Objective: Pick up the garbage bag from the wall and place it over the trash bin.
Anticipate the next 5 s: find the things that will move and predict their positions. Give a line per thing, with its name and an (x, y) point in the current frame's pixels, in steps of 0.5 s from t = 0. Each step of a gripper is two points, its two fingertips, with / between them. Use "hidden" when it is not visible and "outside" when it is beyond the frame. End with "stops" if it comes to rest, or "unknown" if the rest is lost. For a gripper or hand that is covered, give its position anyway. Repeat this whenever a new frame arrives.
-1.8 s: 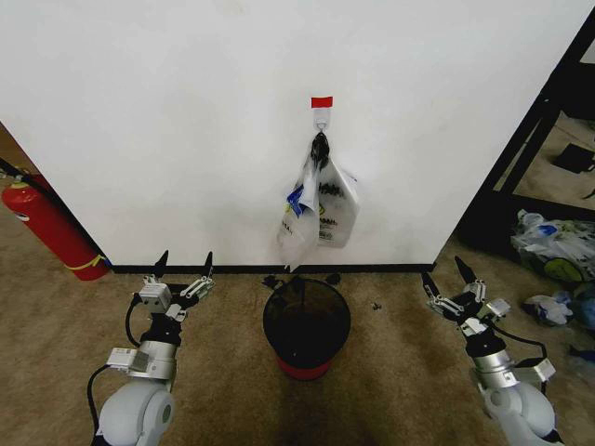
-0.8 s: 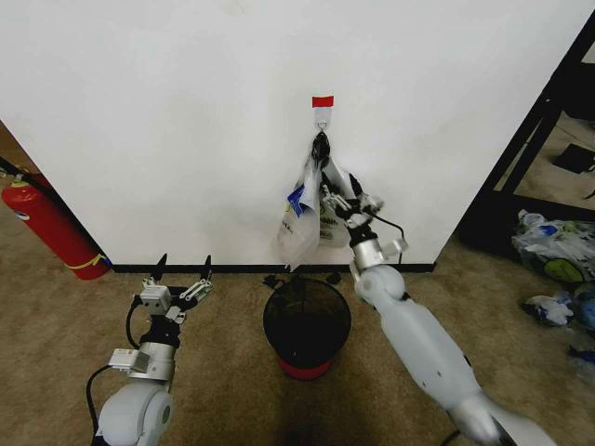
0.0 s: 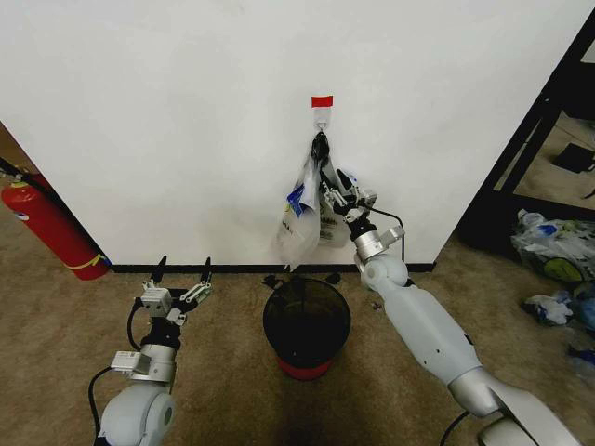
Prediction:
robot's left gripper: (167, 259)/(207, 259) (162, 258)/(203, 259) (169, 259)/(209, 261) (166, 261)/(206, 262) (167, 262)/(207, 263) (166, 263)/(206, 264) (167, 264)/(207, 265) (169, 265)/(208, 266) (171, 266)/(211, 267) stops
robot's right gripper: (338, 171)/(323, 173) (332, 164)/(316, 166) (332, 172)/(327, 172) (321, 173)/(315, 170) (322, 170)/(318, 169) (320, 168)/(317, 167) (314, 166)/(312, 166) (318, 182)/(316, 182) (334, 179)/(332, 178) (320, 174)/(318, 172) (311, 170)/(308, 164)

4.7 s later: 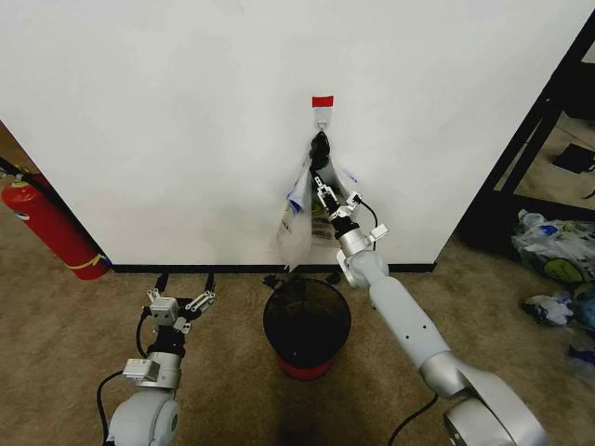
robot's right gripper: (316, 174)/(314, 170) (310, 168)/(307, 162) (314, 169)/(313, 167) (317, 167)/(317, 167) (335, 200)/(335, 200) (359, 260)/(359, 260) (363, 229)/(363, 229) (333, 215)/(334, 208) (338, 212)/(341, 202) (334, 204)/(336, 197) (336, 200)/(336, 200)

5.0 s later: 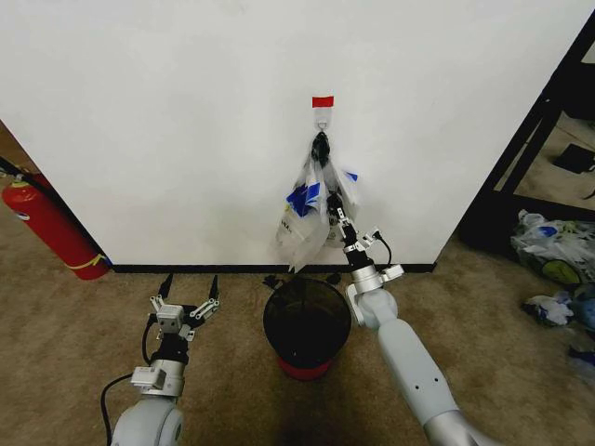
translucent plastic bag with blue handles: (324, 203) (331, 209) (337, 215) (348, 230) (345, 229) (334, 221) stops
robot's left gripper: (173, 274)/(214, 277) (169, 271)/(211, 274) (167, 271)/(209, 273) (171, 269)/(214, 271) (175, 265)/(218, 268) (249, 221)/(286, 233) (334, 226)/(370, 236) (332, 230)/(366, 239) (324, 220)/(356, 231) (331, 219)/(346, 223) (340, 217)/(340, 217)
robot's right gripper: (336, 200)/(336, 200) (355, 232)/(355, 232) (364, 274)/(364, 274) (383, 303)/(383, 303) (383, 303)/(383, 303) (354, 275)/(354, 275) (347, 288)/(347, 288) (342, 288)/(342, 288) (339, 291)/(339, 291) (342, 292)/(342, 292) (345, 292)/(345, 292)

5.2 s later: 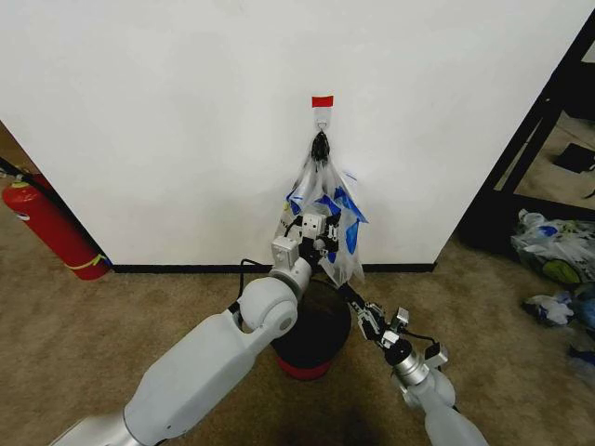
robot's left gripper: (338, 216)/(339, 216) (329, 206)/(329, 206) (318, 212)/(318, 212) (318, 214)/(319, 214) (318, 216)/(319, 216) (319, 218)/(319, 218) (316, 219)/(316, 219) (317, 219)/(317, 219) (318, 221)/(318, 221) (315, 222)/(316, 222) (309, 226)/(310, 226)
robot's right gripper: (348, 291)/(348, 291) (372, 308)/(372, 317) (397, 235)/(388, 236) (357, 216)/(353, 216) (360, 212)/(358, 212) (368, 217)/(363, 218) (361, 210)/(358, 210) (361, 219)/(359, 219) (359, 220)/(354, 221) (354, 214)/(353, 214) (370, 234)/(370, 234)

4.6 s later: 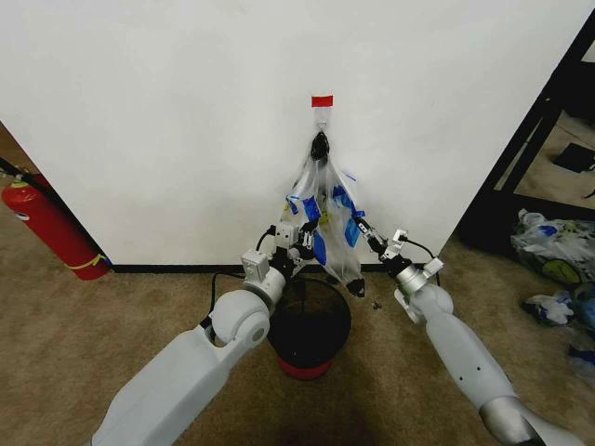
translucent plastic bag with blue handles: (335, 227) (335, 233) (329, 254) (326, 257) (321, 259) (314, 262) (306, 261) (300, 264) (297, 282) (293, 291) (304, 316)
robot's left gripper: (316, 222)/(316, 222) (305, 231)/(305, 231) (286, 261)/(286, 261) (259, 234)/(260, 234) (248, 242)/(249, 242) (235, 235)/(235, 235) (223, 232)/(223, 232) (200, 245)/(200, 245) (202, 249)/(203, 249) (224, 269)/(224, 269) (243, 314)/(243, 314)
robot's right gripper: (356, 216)/(355, 216) (376, 247)/(376, 248) (391, 277)/(391, 277) (393, 257)/(393, 257) (390, 264)/(390, 264) (388, 250)/(388, 250) (388, 247)/(388, 247) (384, 245)/(384, 245) (376, 260)/(376, 260) (364, 290)/(364, 290) (368, 324)/(368, 324)

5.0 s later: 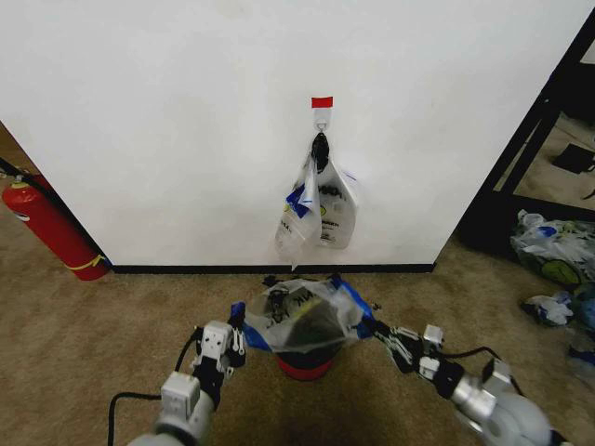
translucent plastic bag with blue handles: (304, 316) (309, 338) (313, 342) (311, 335) (307, 326) (304, 314) (303, 315) (304, 320) (305, 324) stops
robot's left gripper: (243, 314)/(243, 314) (243, 342)/(243, 342) (251, 348)/(251, 348) (246, 334)/(246, 334) (253, 341)/(253, 341) (253, 329)/(253, 329) (251, 319)/(251, 319) (259, 334)/(259, 334) (251, 330)/(254, 331) (234, 348)/(254, 360) (231, 346)/(263, 368)
robot's right gripper: (368, 324)/(368, 324) (378, 366)/(378, 366) (379, 336)/(379, 336) (374, 312)/(374, 312) (361, 298)/(361, 298) (350, 288)/(350, 288) (342, 278)/(342, 278) (333, 302)/(333, 302) (342, 305)/(340, 306) (380, 313)/(373, 322) (388, 306)/(385, 327)

